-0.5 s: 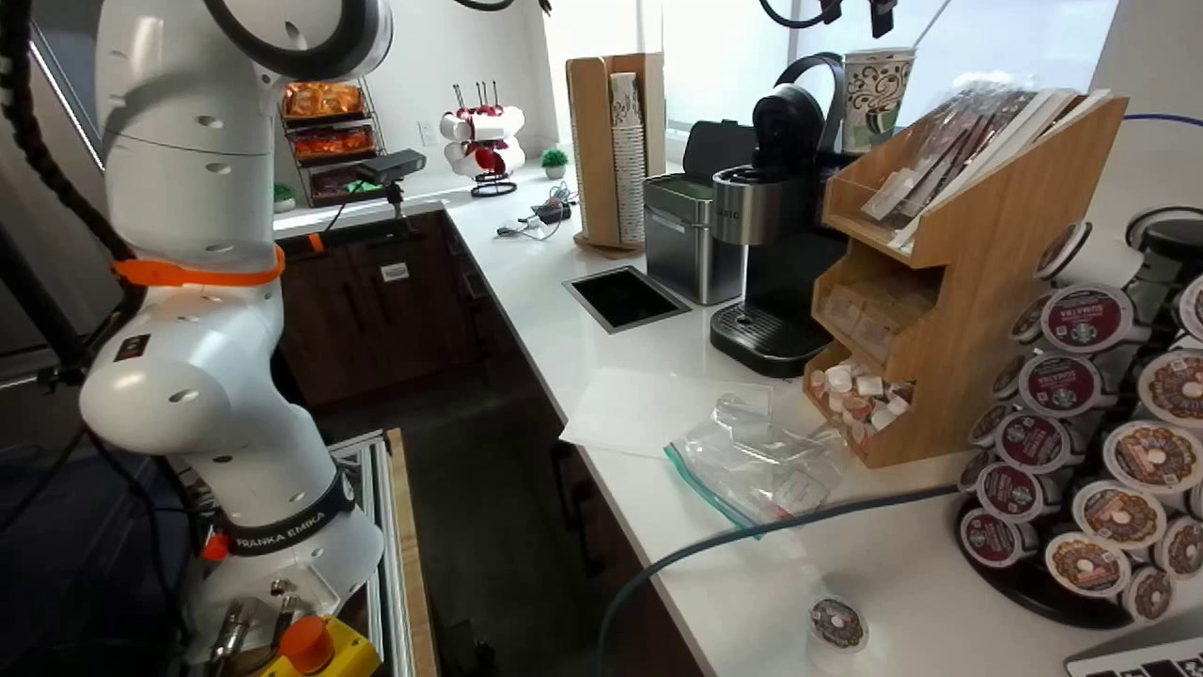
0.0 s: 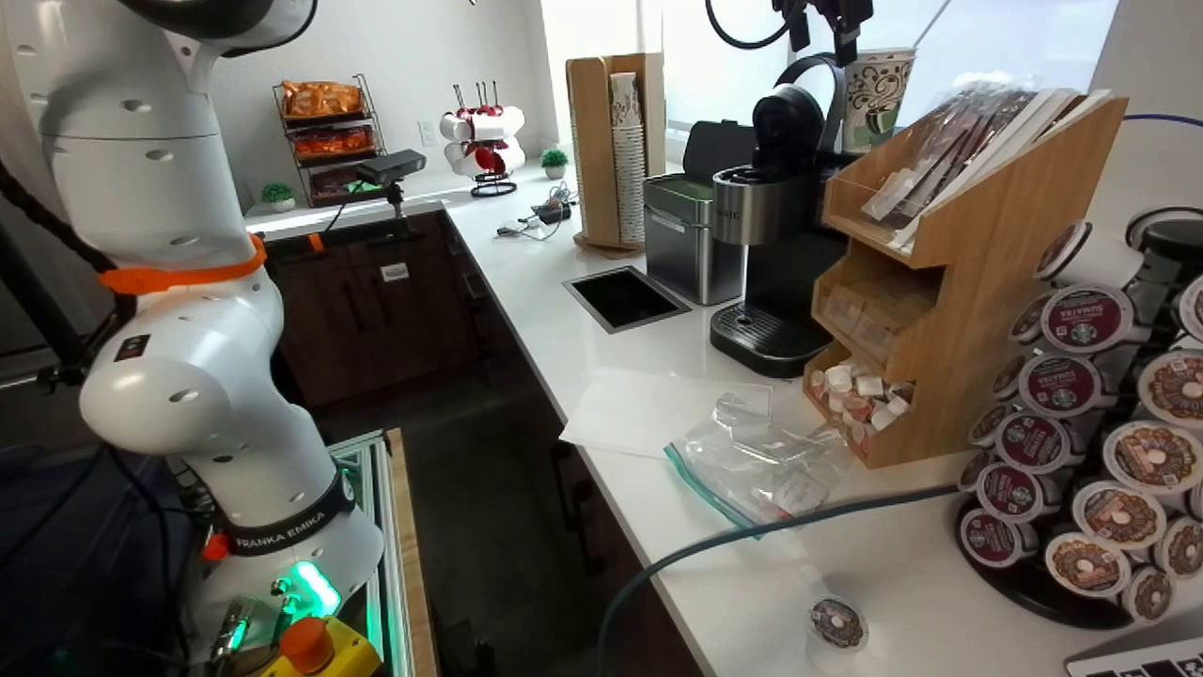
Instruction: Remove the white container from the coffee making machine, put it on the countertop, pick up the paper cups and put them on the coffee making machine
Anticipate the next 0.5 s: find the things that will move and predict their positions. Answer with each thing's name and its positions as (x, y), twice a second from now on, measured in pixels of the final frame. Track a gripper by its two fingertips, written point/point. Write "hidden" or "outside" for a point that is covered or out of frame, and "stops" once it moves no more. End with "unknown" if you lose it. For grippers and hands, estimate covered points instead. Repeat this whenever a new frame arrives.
gripper: (849, 64)/(805, 51) (830, 80)/(787, 67)

